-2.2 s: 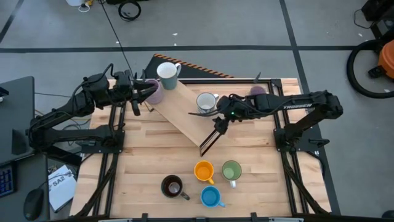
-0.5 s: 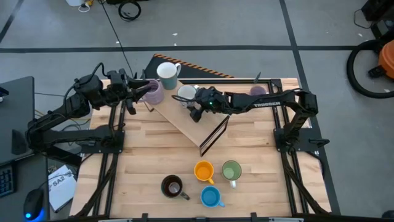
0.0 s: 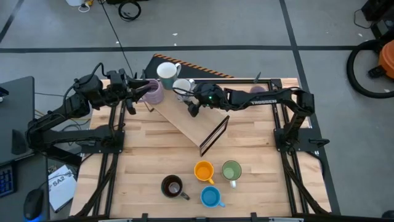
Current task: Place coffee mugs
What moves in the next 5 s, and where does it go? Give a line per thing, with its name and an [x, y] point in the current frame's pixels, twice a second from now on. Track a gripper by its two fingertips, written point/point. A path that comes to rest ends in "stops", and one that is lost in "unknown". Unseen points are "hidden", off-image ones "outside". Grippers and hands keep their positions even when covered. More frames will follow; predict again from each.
smooth purple mug: [257, 96] [257, 96] [257, 96] [257, 96] [257, 96] [257, 96] [257, 96] [254, 95] [243, 89] [228, 87] [211, 94]
robot's right gripper: [185, 100]/[193, 91] [184, 99]/[192, 89] [183, 97]/[191, 87] [193, 97]/[200, 86] [226, 96]/[235, 88] [243, 95]/[254, 90] [243, 99]/[252, 94] [245, 98]/[249, 96] [237, 103]/[237, 102] [222, 89]/[223, 89] [206, 98]/[206, 97]

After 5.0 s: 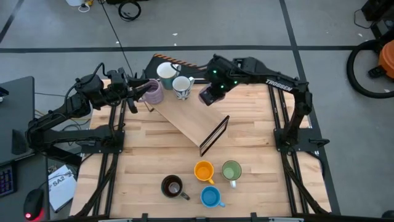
smooth purple mug: [211, 94] [201, 99] [204, 100] [205, 99] [205, 98] [206, 97] [204, 97] [202, 97] [199, 99] stops
robot's right gripper: [206, 98]/[206, 97] [199, 104]/[199, 104] [199, 107]/[199, 107] [198, 108]/[198, 107] [198, 105]/[199, 105] [198, 106]/[199, 105] [199, 109]/[200, 108] [195, 108]/[197, 106] [193, 104]/[197, 100] [206, 95]/[211, 88] [206, 109]/[213, 99]

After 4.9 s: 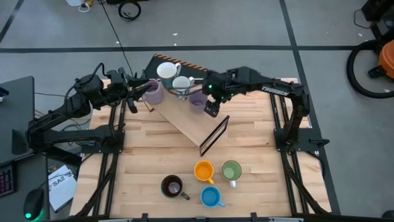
robot's left gripper: [150, 80]/[152, 85] [150, 80]/[152, 85] [150, 80]/[152, 85] [150, 80]/[152, 85] [152, 87]/[153, 92] [160, 125]/[160, 129] [167, 166]/[170, 168] [173, 180]/[176, 181] [180, 184]/[184, 186] [179, 187]/[184, 189] [179, 187]/[186, 189]
robot's right gripper: [208, 106]/[214, 96] [200, 111]/[208, 103] [198, 107]/[207, 99] [198, 109]/[206, 101] [206, 112]/[213, 103] [221, 103]/[228, 93] [231, 115]/[236, 103] [230, 121]/[234, 108] [229, 121]/[233, 108] stops

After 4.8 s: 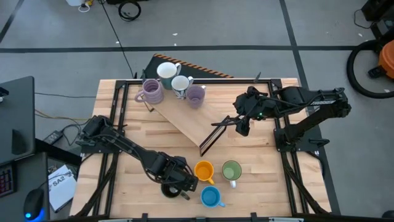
dark gray mug with brown interior: [173, 187] [172, 187] [167, 184] [164, 173] [164, 146] [165, 116] [165, 105] stops
robot's left gripper: [180, 185]/[187, 187] [180, 189]/[185, 191] [174, 193]/[175, 194] [161, 178]/[161, 180] [163, 155]/[163, 157] [159, 123]/[159, 125] [160, 111]/[159, 113] [160, 110]/[159, 112] [162, 111]/[161, 113] stops
robot's right gripper: [229, 119]/[233, 105] [228, 118]/[232, 105] [228, 119]/[232, 105] [227, 118]/[231, 105] [227, 117]/[231, 103] [225, 110]/[232, 98] [223, 106]/[230, 95] stops

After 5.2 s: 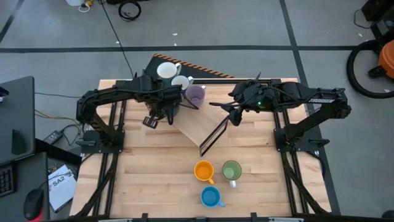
robot's left gripper: [164, 111]/[162, 113] [164, 108]/[162, 114] [161, 107]/[160, 113] [168, 106]/[168, 113] [186, 108]/[185, 114] [183, 111]/[181, 117] [179, 110]/[177, 116] [177, 107]/[174, 112] [176, 103]/[173, 109] [182, 121]/[181, 127] [185, 152]/[186, 158]
robot's right gripper: [221, 107]/[228, 95] [221, 107]/[228, 95] [221, 107]/[228, 95] [221, 107]/[228, 96] [221, 107]/[227, 95] [220, 108]/[226, 96] [220, 108]/[226, 96] [219, 109]/[225, 97] [219, 109]/[225, 97] [219, 111]/[224, 99] [217, 120]/[219, 107]

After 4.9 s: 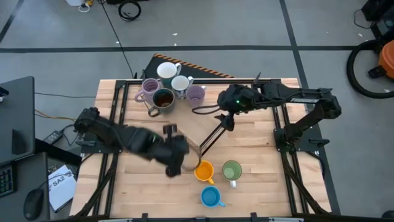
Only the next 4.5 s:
yellow mug: [204, 171] [204, 171] [204, 171] [204, 171] [204, 171] [204, 171] [204, 171] [207, 171] [202, 166] [197, 161]
robot's left gripper: [185, 145]/[186, 151] [190, 165]/[191, 171] [199, 176]/[200, 182] [199, 178]/[200, 183] [192, 169]/[196, 172] [190, 166]/[198, 170] [194, 167]/[199, 169] [200, 165]/[201, 166] [201, 165]/[201, 166] [190, 156]/[191, 156]
robot's right gripper: [215, 117]/[218, 105] [227, 138]/[228, 125] [236, 152]/[236, 138] [235, 154]/[236, 140] [235, 154]/[236, 140] [233, 153]/[234, 139] [233, 153]/[234, 139] [232, 152]/[233, 138] stops

